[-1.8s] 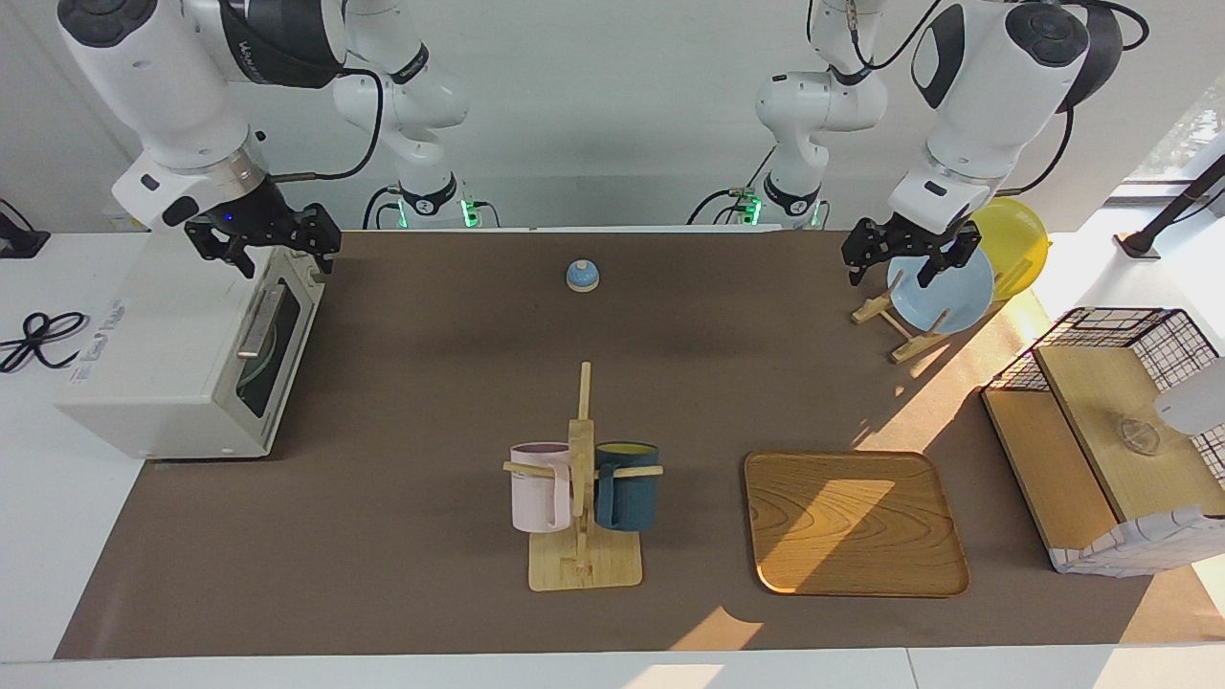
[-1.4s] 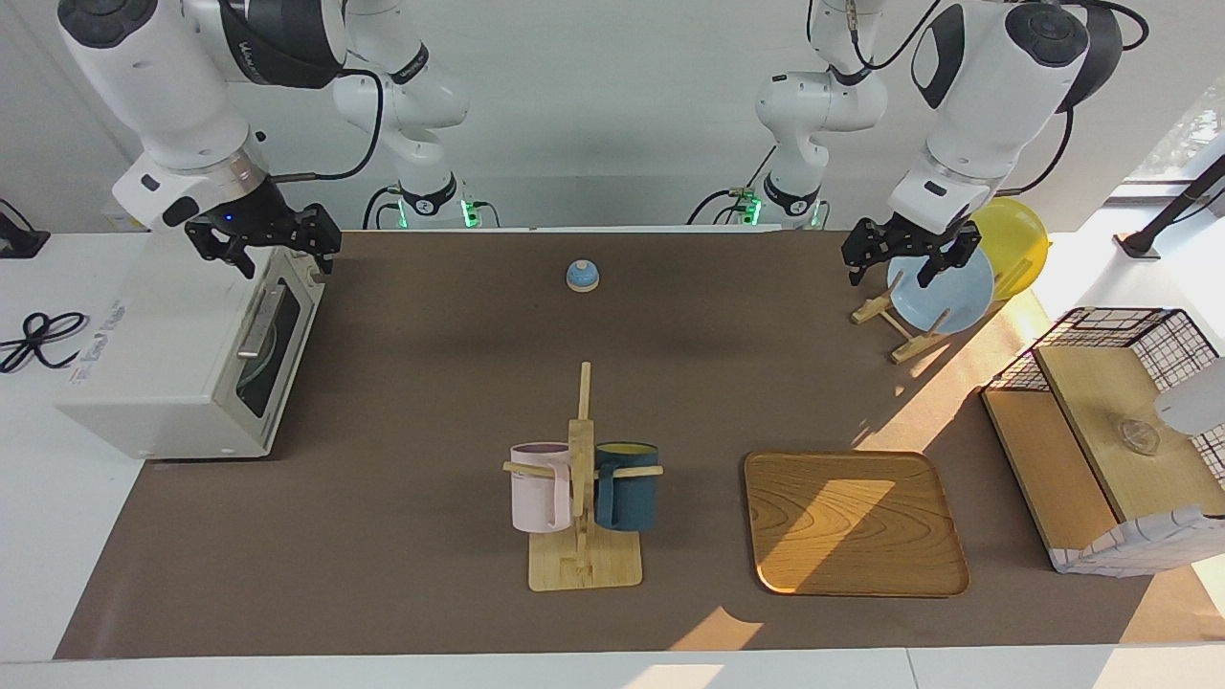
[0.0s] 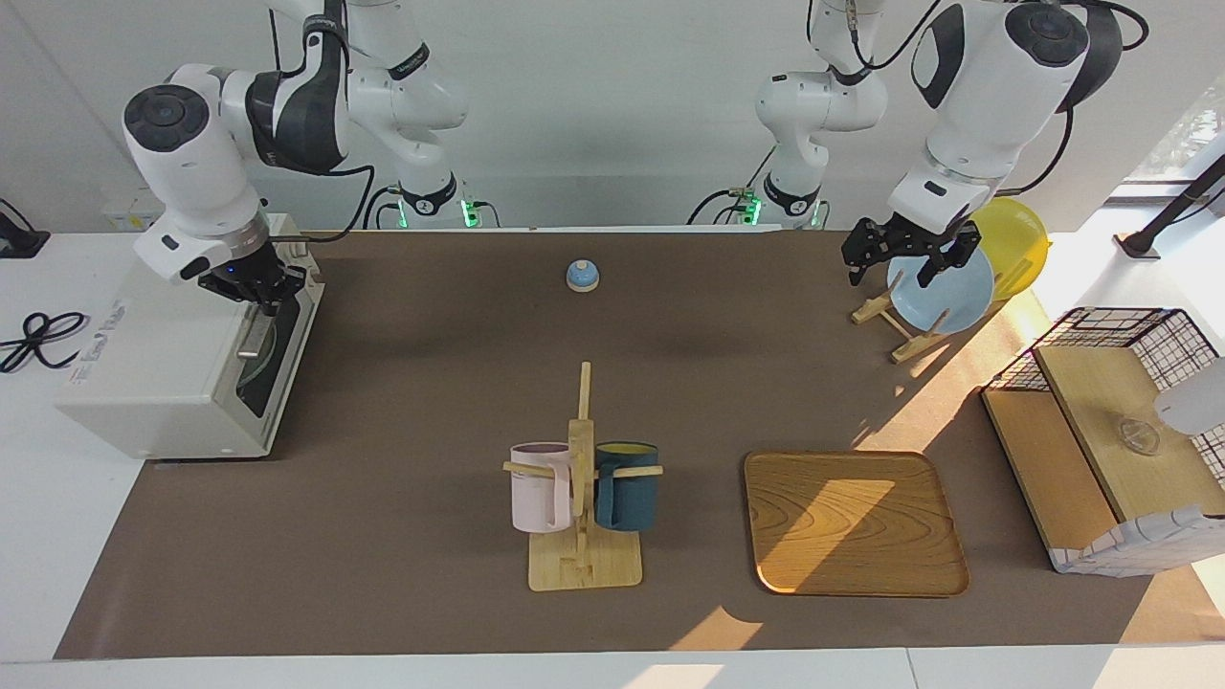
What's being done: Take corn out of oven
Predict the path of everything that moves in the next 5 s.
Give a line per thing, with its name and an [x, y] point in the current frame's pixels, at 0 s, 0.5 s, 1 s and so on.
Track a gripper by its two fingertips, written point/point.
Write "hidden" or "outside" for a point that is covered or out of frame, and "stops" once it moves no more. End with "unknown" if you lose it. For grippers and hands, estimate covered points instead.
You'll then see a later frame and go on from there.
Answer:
oven door with glass window: [270, 348] [270, 348] [274, 346] [305, 351] [328, 366] [333, 375] stops
light green plate: hidden hidden hidden [251, 349] [261, 350] [265, 352] [270, 353] [273, 354] [274, 354] [314, 359] [418, 348]
yellow corn cob: hidden hidden hidden [247, 339] [259, 343] [266, 346] [268, 350] [267, 353] [266, 354] [300, 356] [401, 339]
robot's right gripper: [271, 311]/[271, 311] [267, 316]/[267, 316] [279, 320]/[279, 320] [352, 347]/[352, 347] [384, 376]/[385, 376] [398, 386]/[399, 386] [389, 372]/[395, 372] [322, 349]/[365, 356] [316, 356]/[338, 358] [357, 355]/[359, 355] [472, 329]/[473, 329]

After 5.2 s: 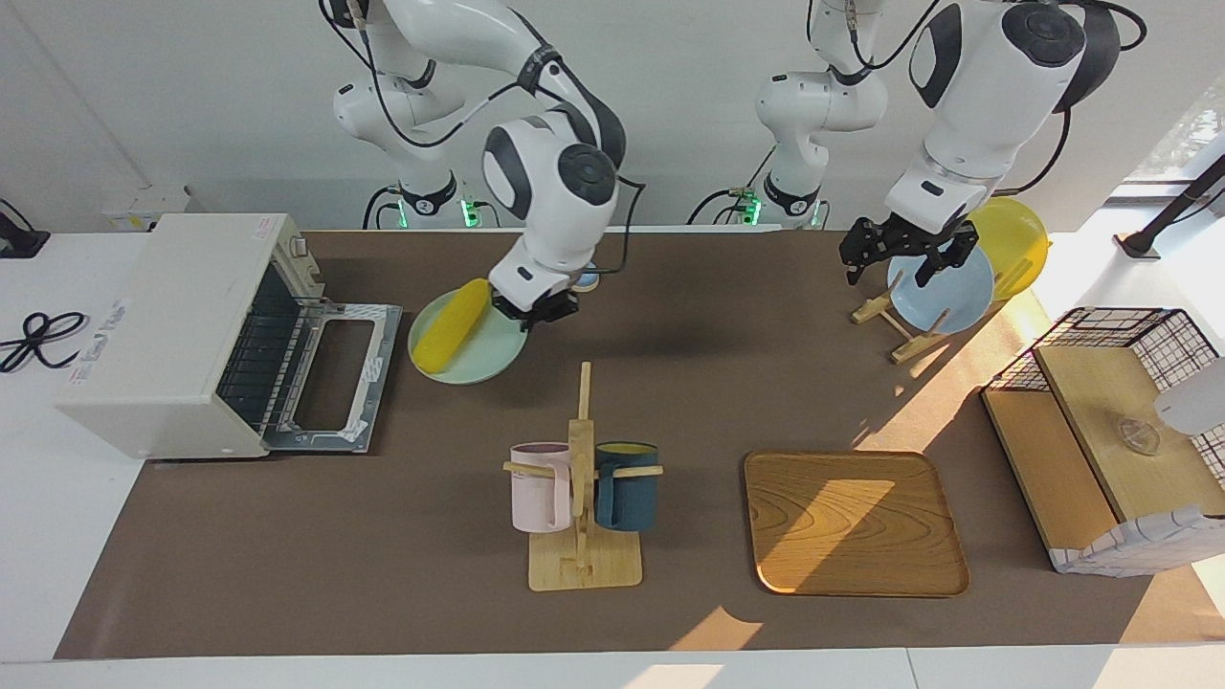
oven door with glass window: [335, 377] [335, 377] [335, 377] [335, 377] [335, 377] [335, 377] [333, 375] [319, 362] [273, 347] stops
light green plate: [467, 337] [554, 371] [563, 375] stops
yellow corn cob: [452, 325] [539, 361] [560, 373] [551, 367] [549, 367] [549, 367] [549, 368] [547, 369] [556, 370] [604, 376] [653, 383]
robot's left gripper: [856, 281]/[920, 282] [858, 281]/[922, 282] [854, 285]/[918, 287] [783, 292]/[846, 301] [638, 327]/[692, 344] [554, 333]/[601, 356] [522, 344]/[567, 367] [523, 351]/[567, 372] [529, 356]/[571, 376] [540, 367]/[567, 379] [577, 363]/[607, 373]
robot's right gripper: [526, 330]/[528, 330] [608, 370]/[610, 370] [597, 366]/[621, 369] [486, 373]/[499, 374] [431, 386]/[431, 386] [408, 386]/[408, 387] [389, 386]/[389, 386] [370, 366]/[371, 367] [261, 325]/[291, 327] [279, 274]/[326, 274] [371, 268]/[376, 267]

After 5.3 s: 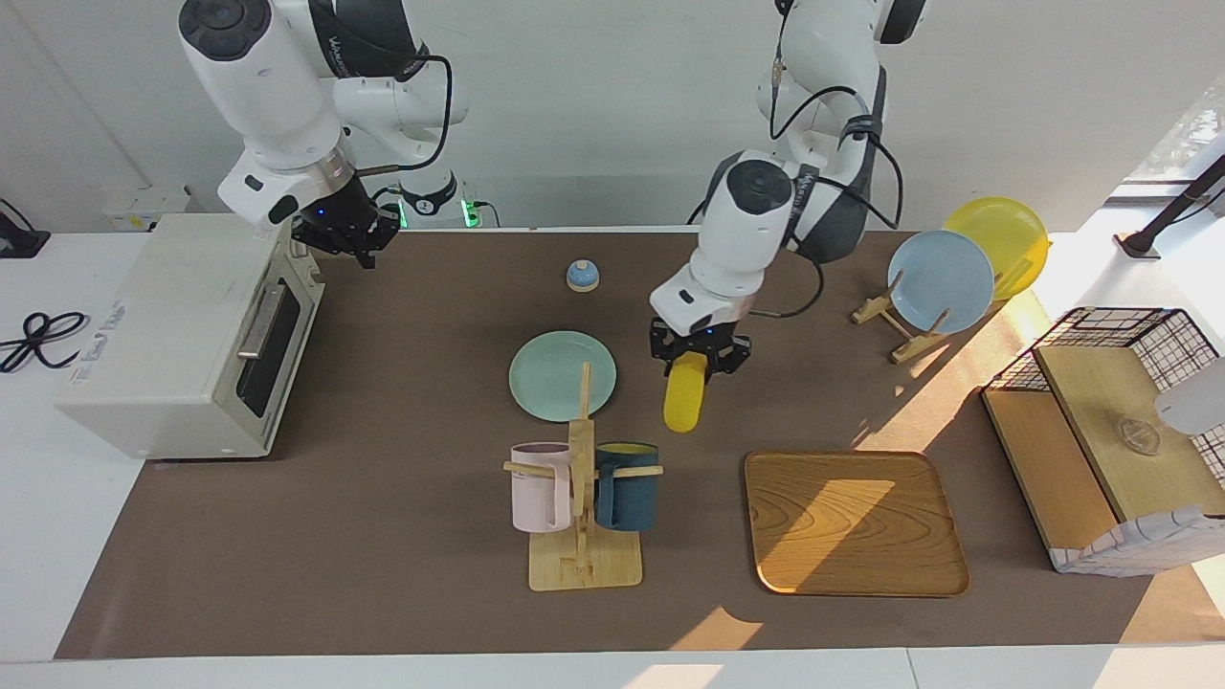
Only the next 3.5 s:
yellow corn cob: [685, 387] [809, 442] [852, 495] [862, 519] stops
robot's left gripper: [668, 375]/[702, 382] [808, 434]/[841, 434] [836, 512]/[868, 509] [843, 522]/[873, 517] [840, 515]/[893, 508] [875, 434]/[933, 427] [892, 316]/[955, 310] [862, 270]/[921, 265]
robot's right gripper: [369, 264]/[370, 264] [352, 269]/[386, 267] [331, 265]/[398, 260] [320, 261]/[387, 257] stops

